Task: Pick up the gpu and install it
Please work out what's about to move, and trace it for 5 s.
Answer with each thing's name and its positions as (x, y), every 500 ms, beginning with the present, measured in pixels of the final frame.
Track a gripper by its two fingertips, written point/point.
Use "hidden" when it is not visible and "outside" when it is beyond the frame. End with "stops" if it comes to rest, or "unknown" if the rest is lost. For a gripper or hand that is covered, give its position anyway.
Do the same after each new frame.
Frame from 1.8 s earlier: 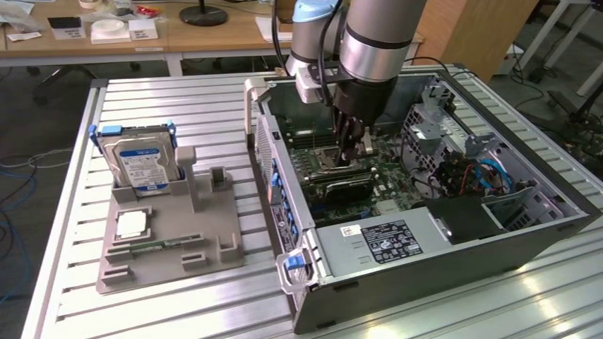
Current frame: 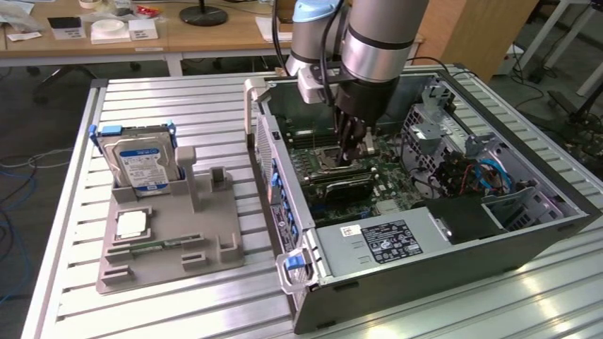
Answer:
gripper: (342, 164)/(342, 164) (343, 164)/(343, 164) (344, 165)/(344, 165) (344, 167)/(344, 167) (344, 169)/(344, 169) (343, 170)/(343, 171) (343, 172)/(343, 172) (342, 173)/(342, 173) stops

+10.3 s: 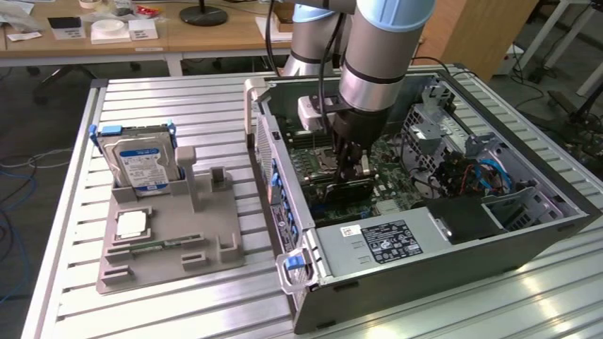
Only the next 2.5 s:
gripper: (340, 180)/(340, 181) (342, 176)/(342, 177) (343, 171)/(343, 171) (345, 165)/(345, 165) (346, 160)/(347, 160) (347, 158)/(347, 158)

